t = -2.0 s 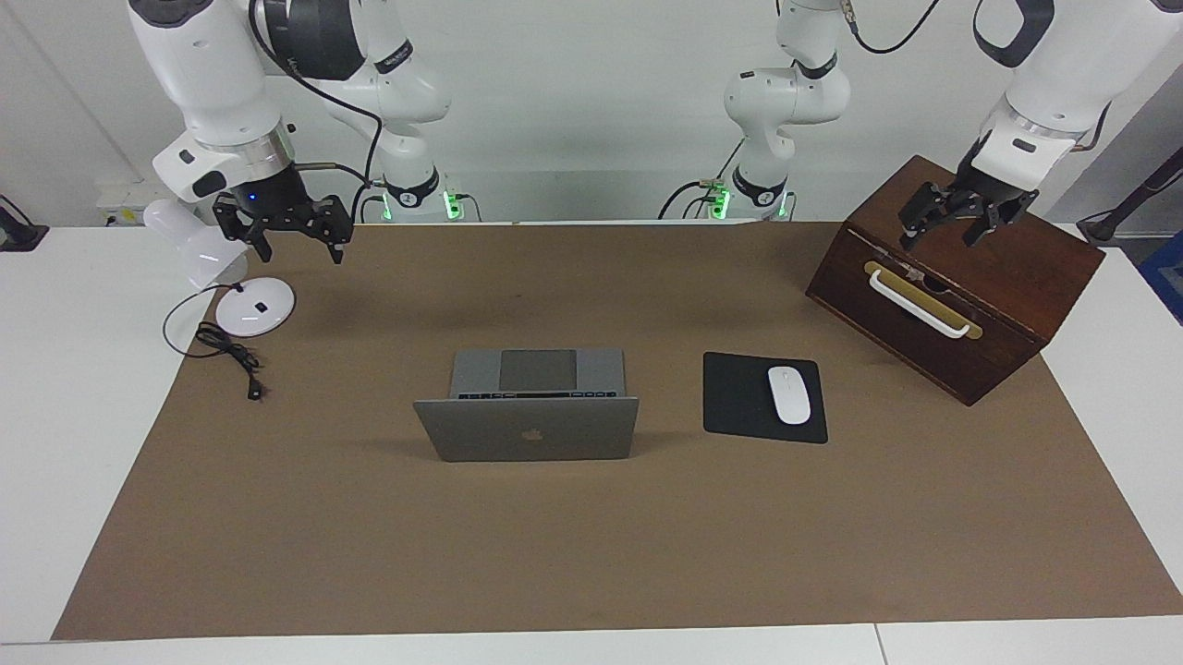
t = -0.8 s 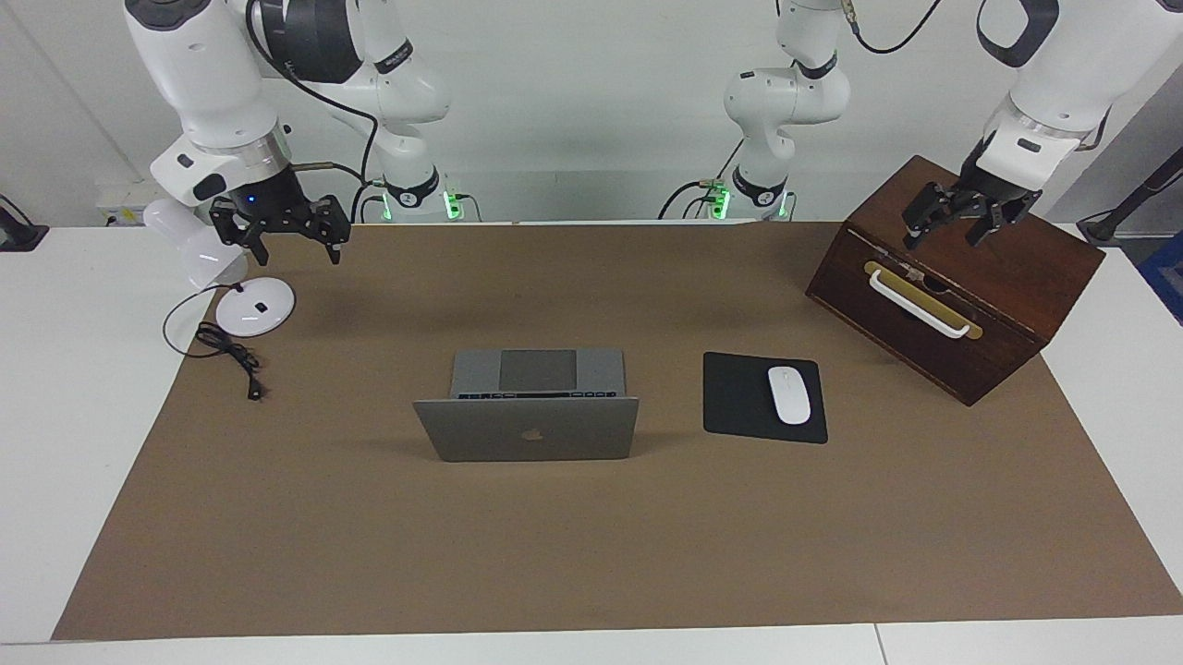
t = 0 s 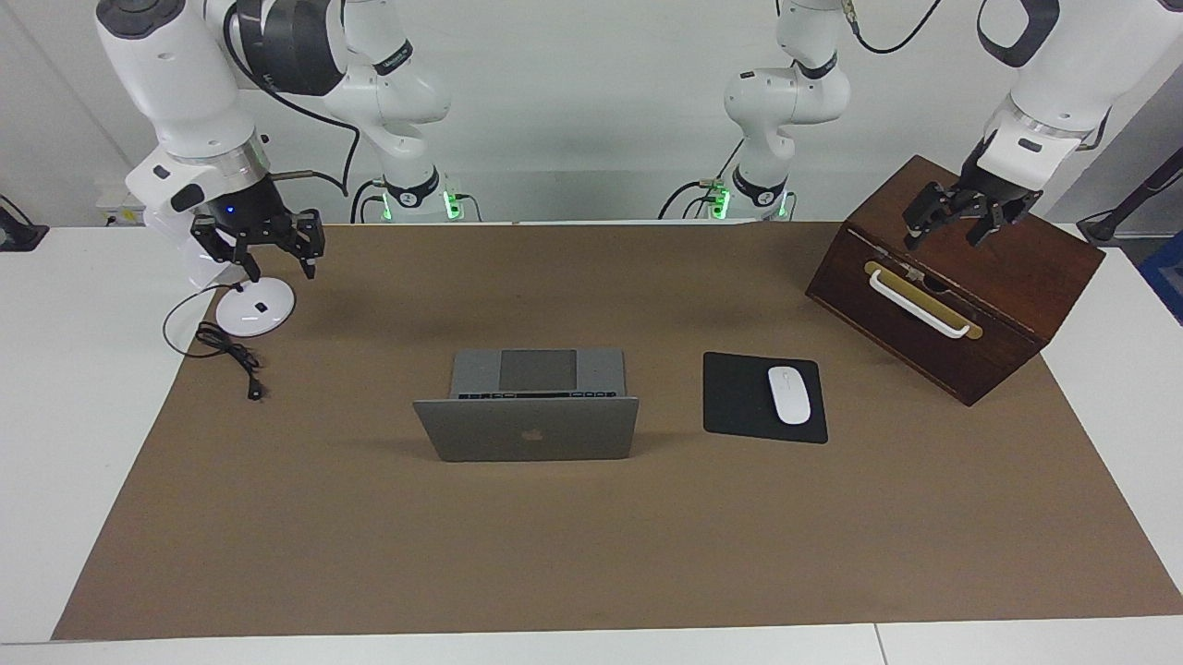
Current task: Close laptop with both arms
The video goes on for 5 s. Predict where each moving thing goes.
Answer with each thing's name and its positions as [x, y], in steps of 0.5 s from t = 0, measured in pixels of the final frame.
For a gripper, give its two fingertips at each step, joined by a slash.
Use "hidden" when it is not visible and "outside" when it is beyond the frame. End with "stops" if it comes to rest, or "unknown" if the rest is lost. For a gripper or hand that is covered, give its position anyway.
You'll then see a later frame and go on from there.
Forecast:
robot's left gripper: [912, 244]/[969, 239] [910, 244]/[967, 240] [917, 248]/[954, 245] [935, 249]/[935, 249] [922, 259]/[922, 259] [883, 282]/[884, 282] [837, 295]/[837, 295] [782, 305]/[783, 305] [712, 309]/[713, 309] [656, 319]/[657, 320] [635, 331]/[636, 331]
robot's right gripper: [256, 276]/[310, 274] [262, 292]/[272, 291] [240, 323]/[241, 323] [226, 335]/[227, 335] [223, 338]/[224, 338] [223, 339]/[224, 339] [187, 351]/[187, 351] [182, 405]/[182, 405] [192, 455]/[193, 455] [251, 471]/[251, 471] [314, 471]/[314, 471]

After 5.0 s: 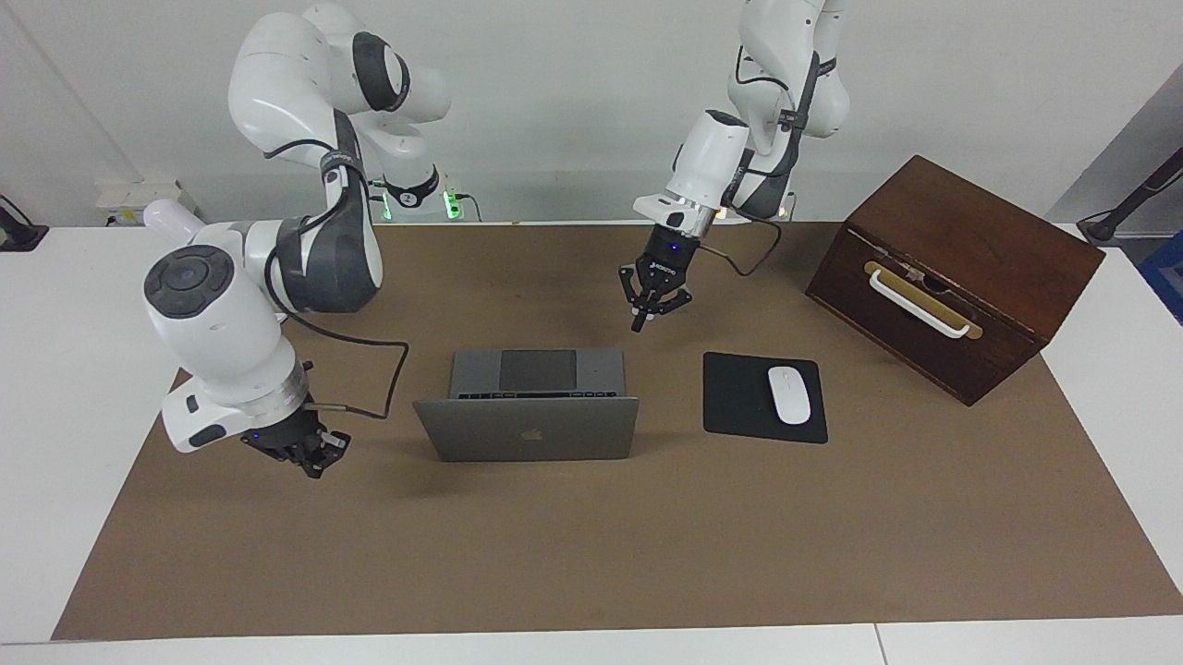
robot's left gripper: [635, 331]/[635, 331] [626, 347]/[627, 347] [617, 358]/[618, 358] stops
robot's right gripper: [314, 471]/[315, 471] [373, 466]/[374, 466] [396, 462]/[397, 462] [434, 456]/[434, 456] [468, 462]/[469, 462] [496, 457]/[496, 457] [508, 436]/[509, 436] [503, 413]/[503, 413] [503, 410]/[504, 410] [494, 416]/[495, 416] [494, 418]/[495, 418]

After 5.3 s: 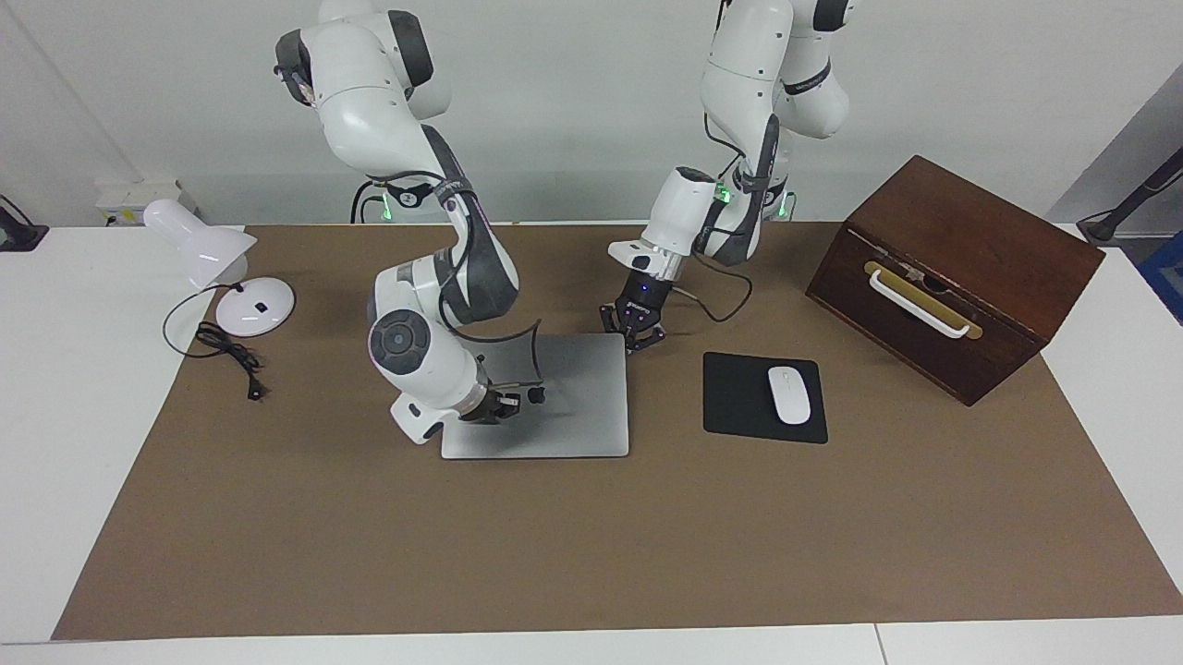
robot's left gripper: [614, 365]/[615, 365] [614, 365]/[615, 365] [614, 365]/[615, 365] [614, 365]/[615, 365] [615, 365]/[615, 365] [615, 364]/[615, 364] [618, 359]/[618, 359] [629, 323]/[630, 324] [657, 286]/[657, 286] [696, 258]/[696, 258] [770, 250]/[782, 252]
robot's right gripper: [494, 419]/[495, 419] [490, 419]/[490, 419] [459, 411]/[460, 411] [400, 403]/[401, 403] [335, 376]/[336, 376] [311, 343]/[311, 343] [292, 329]/[314, 327] [248, 308]/[322, 303] [207, 285]/[285, 282] [226, 257]/[301, 258] [273, 246]/[343, 248]

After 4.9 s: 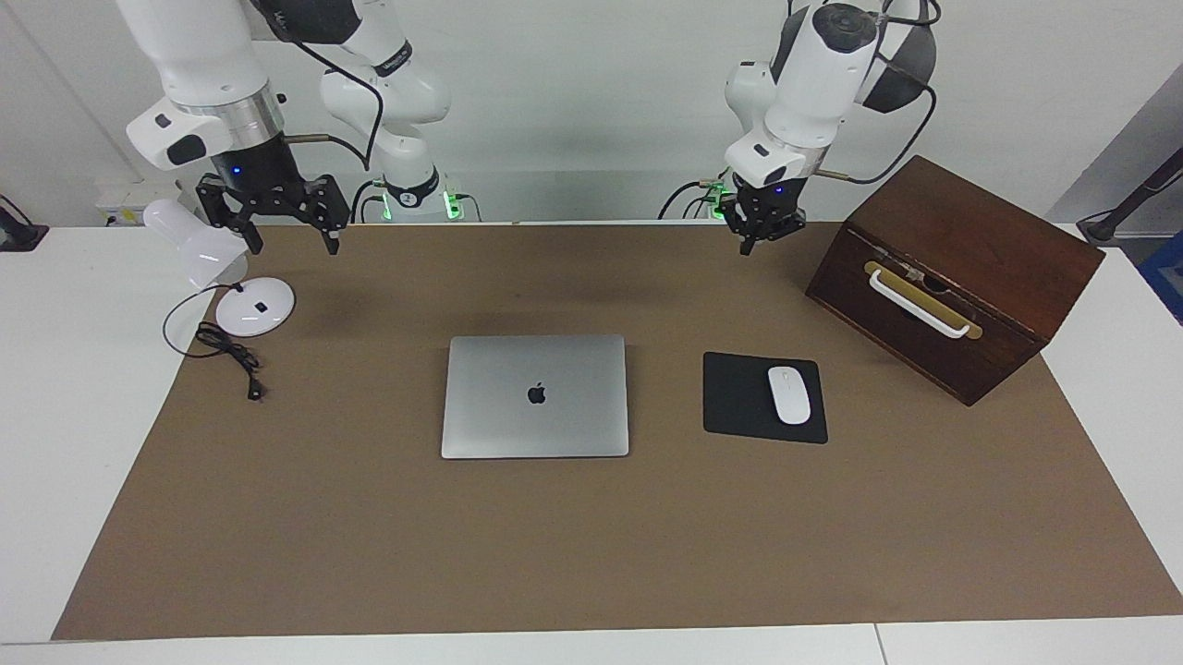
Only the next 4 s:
robot's left gripper: [755, 251]/[758, 251] [803, 245]/[849, 248] [860, 246]/[913, 243] [894, 244]/[948, 238] [902, 251]/[958, 245] [886, 266]/[940, 262] [886, 266]/[942, 263] [894, 268]/[952, 265] [898, 268]/[955, 266]

